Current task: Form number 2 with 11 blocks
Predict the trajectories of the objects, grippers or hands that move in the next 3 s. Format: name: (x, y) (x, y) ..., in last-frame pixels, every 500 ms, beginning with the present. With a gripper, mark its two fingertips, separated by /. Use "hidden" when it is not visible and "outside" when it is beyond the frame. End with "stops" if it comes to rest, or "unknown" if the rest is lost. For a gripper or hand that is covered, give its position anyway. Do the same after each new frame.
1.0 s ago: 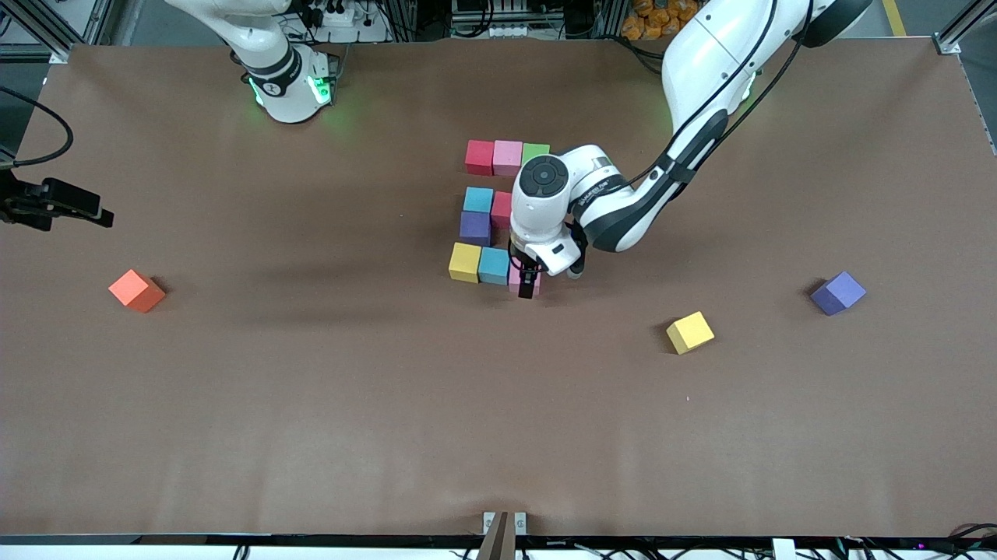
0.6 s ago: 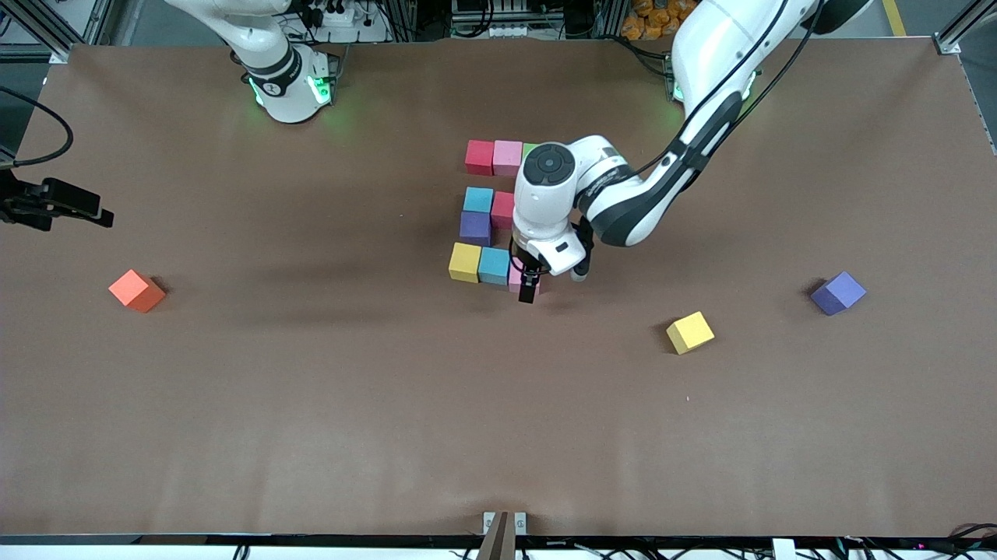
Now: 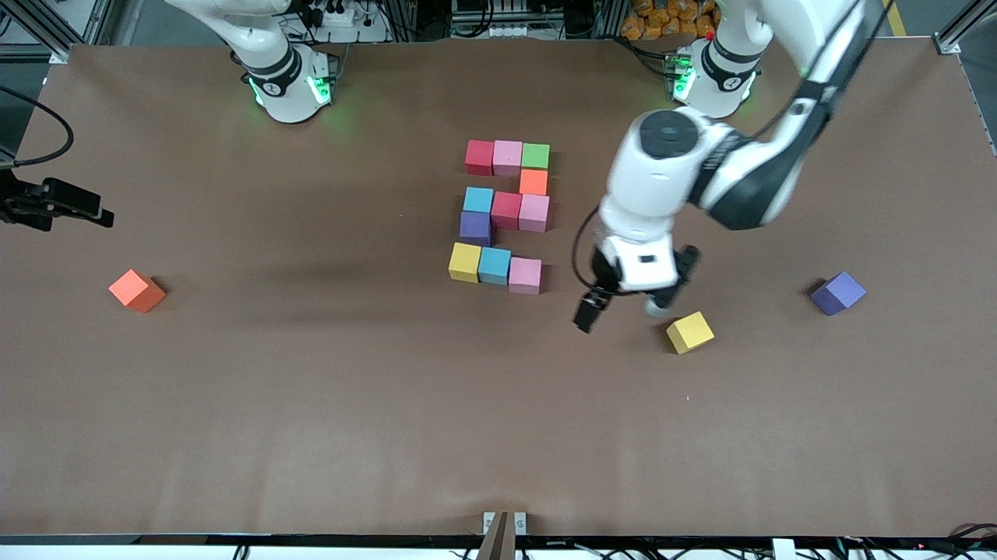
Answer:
robot's left gripper: (584, 329)/(609, 294) (691, 348)/(731, 319) (795, 309)/(855, 293) (861, 261)/(929, 256) (864, 232)/(934, 229) (844, 220)/(914, 220) (834, 208)/(902, 211)

